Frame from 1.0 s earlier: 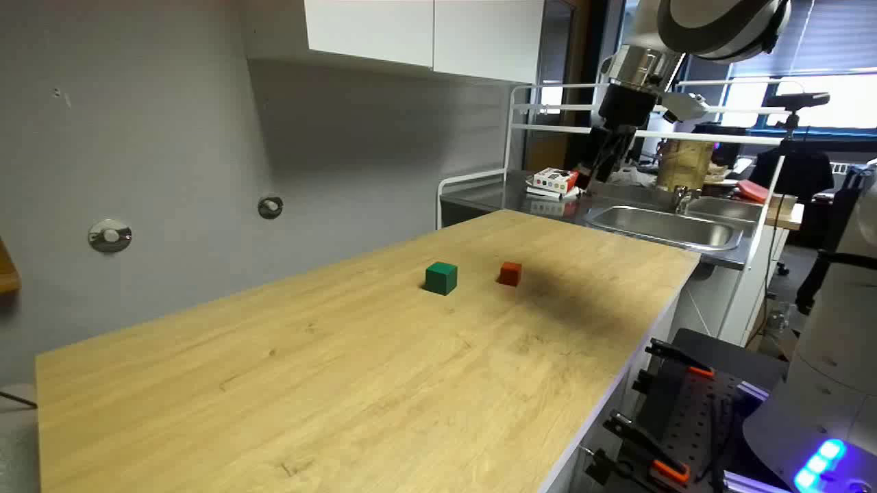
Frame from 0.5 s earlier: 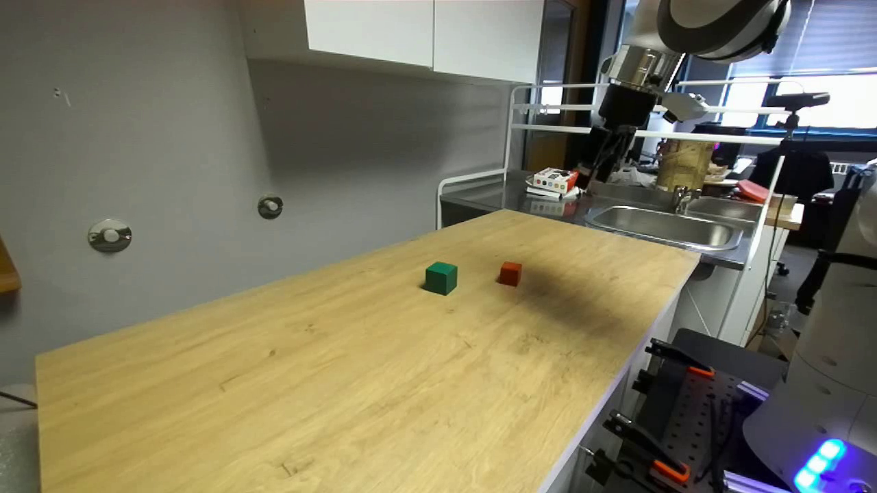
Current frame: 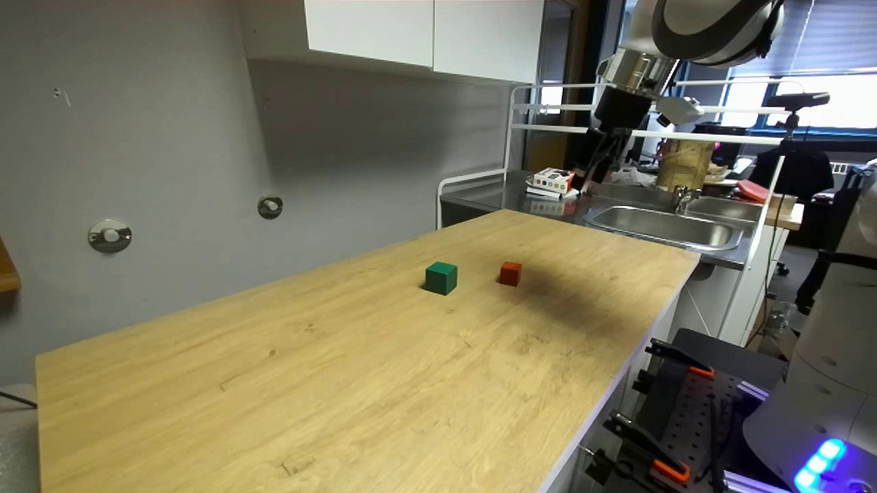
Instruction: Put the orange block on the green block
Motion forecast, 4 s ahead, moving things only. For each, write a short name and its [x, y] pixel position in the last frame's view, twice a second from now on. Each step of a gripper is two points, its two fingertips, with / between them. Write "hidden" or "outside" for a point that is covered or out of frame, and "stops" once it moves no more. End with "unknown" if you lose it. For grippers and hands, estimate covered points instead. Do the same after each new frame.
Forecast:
orange block: [510, 274] [510, 274] [510, 274] [510, 274] [510, 274] [515, 267] [492, 256] [462, 251] [443, 253]
gripper: [595, 181]/[576, 188] [565, 201]/[545, 209] [536, 231]/[518, 241] [520, 250]/[502, 262] [521, 265]/[504, 277] [518, 268]/[509, 273] [497, 256]/[490, 262] [463, 249]/[457, 256] [441, 253]/[436, 261]

